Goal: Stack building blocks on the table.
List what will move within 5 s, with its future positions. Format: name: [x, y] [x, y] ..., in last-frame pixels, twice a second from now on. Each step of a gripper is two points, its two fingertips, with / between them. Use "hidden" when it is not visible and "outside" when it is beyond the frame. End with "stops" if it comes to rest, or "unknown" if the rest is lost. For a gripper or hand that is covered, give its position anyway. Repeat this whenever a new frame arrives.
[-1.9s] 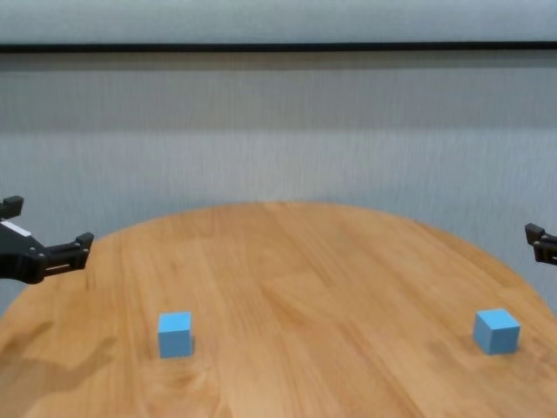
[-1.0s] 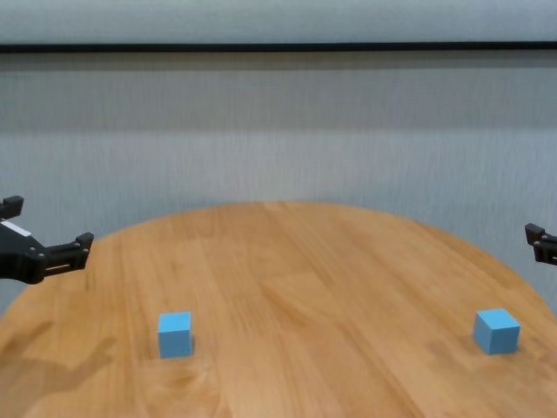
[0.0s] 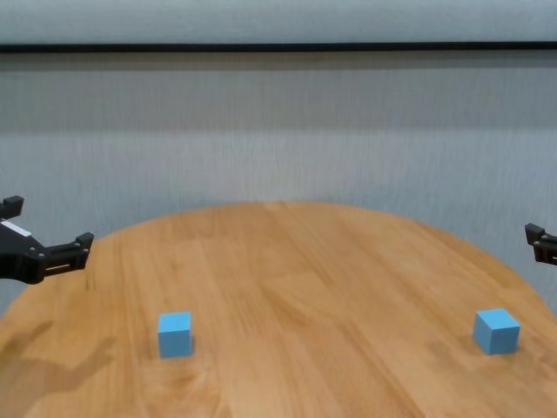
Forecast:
robot's left gripper: [13, 187]/[80, 222] outside/[66, 200] [61, 160]/[118, 208] [153, 208]/[200, 266] [179, 267]/[222, 334] [189, 325]/[230, 399] [194, 358]/outside [192, 362]/outside [190, 362]/outside [189, 357]/outside [186, 364]/outside

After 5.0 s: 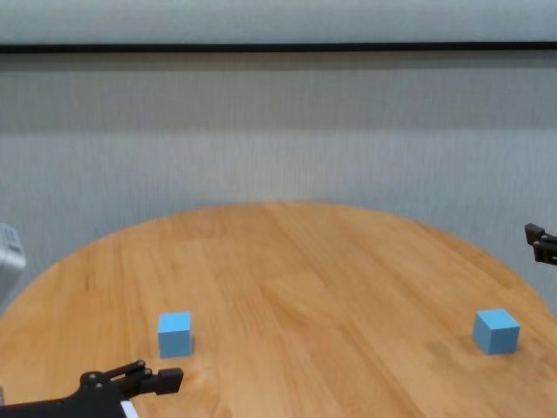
pink cube: hidden hidden hidden hidden hidden hidden hidden [181, 362] [206, 253] [248, 229] [277, 239]
robot's left gripper: [186, 364]/outside [184, 373]/outside [183, 385]/outside [180, 392]/outside [184, 396]/outside [189, 406]/outside [185, 399]/outside [182, 335]/[199, 357] [200, 244]/[219, 262] [239, 207]/[258, 225] [271, 214]/[290, 232]

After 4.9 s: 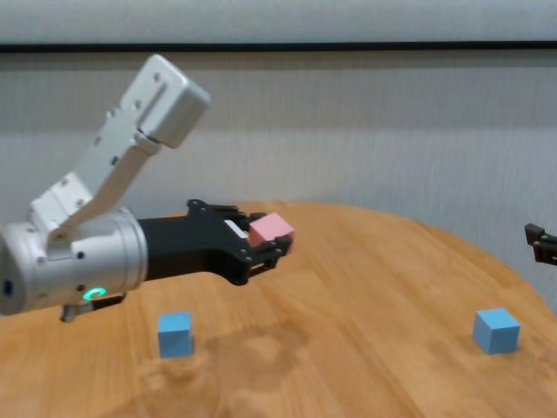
pink cube: [272, 236] [300, 252] [302, 266] [303, 280] [303, 295] [298, 301] [294, 307] stops
robot's left gripper: [265, 212]/[284, 229] [290, 228]/[309, 245] [299, 245]/[318, 261] [300, 256]/[319, 271] [295, 272]/[314, 287] [290, 280]/[308, 295] [282, 274]/[307, 294] [261, 237]/[300, 266] [208, 192]/[256, 227] [148, 180]/[197, 218] [124, 179]/[174, 220]

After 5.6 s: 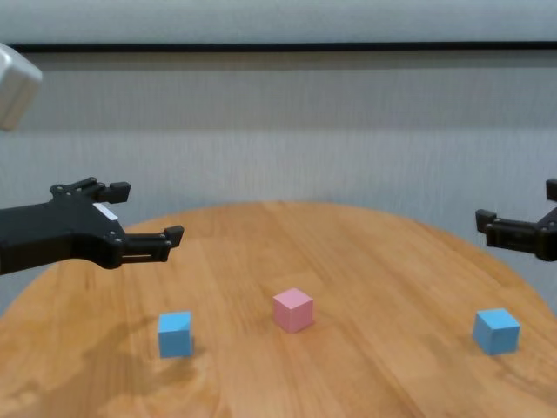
robot's right gripper: [485, 227]/[551, 201] [473, 257]/[542, 238] [466, 286]/[535, 268] [470, 297]/[539, 279] [466, 304]/[535, 288] [463, 310]/[532, 296] [463, 316]/[532, 305] [461, 324]/[529, 314] [455, 326]/[522, 317] [451, 324]/[517, 315] [450, 323]/[515, 313]

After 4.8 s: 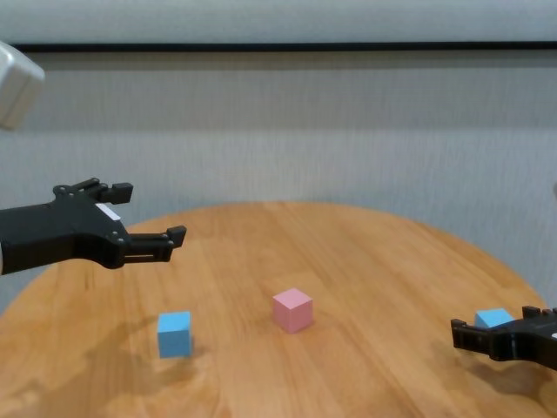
blue cube: [496, 331] [496, 331] [496, 331] [495, 331] [473, 286] [439, 243] [402, 215] [378, 208] [353, 201] [317, 218] [303, 241]
robot's right gripper: [450, 323]/[516, 314] [449, 324]/[513, 314] [453, 329]/[506, 320] [463, 327]/[498, 322] [452, 293]/[476, 288] [414, 232]/[435, 228] [377, 205]/[397, 200] [356, 191]/[375, 186] [330, 192]/[348, 187] [293, 213]/[311, 207] [279, 238]/[296, 231]

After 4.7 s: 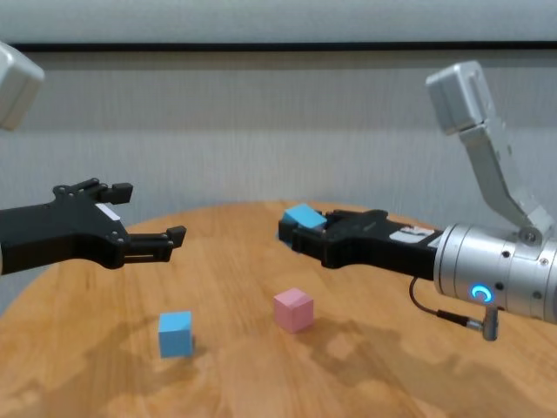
blue cube: [302, 227] [304, 250] [298, 258] [293, 267] [291, 271] [293, 270] [294, 274] [293, 276] [292, 279] [292, 282] [292, 286]
robot's right gripper: [284, 224]/[301, 217] [279, 244]/[296, 236] [273, 251]/[290, 242] [267, 262]/[283, 252] [268, 270]/[284, 260] [270, 271]/[286, 261] [272, 274]/[288, 263] [271, 276]/[287, 266] [268, 278]/[289, 265] [264, 255]/[299, 235] [285, 192]/[332, 172]

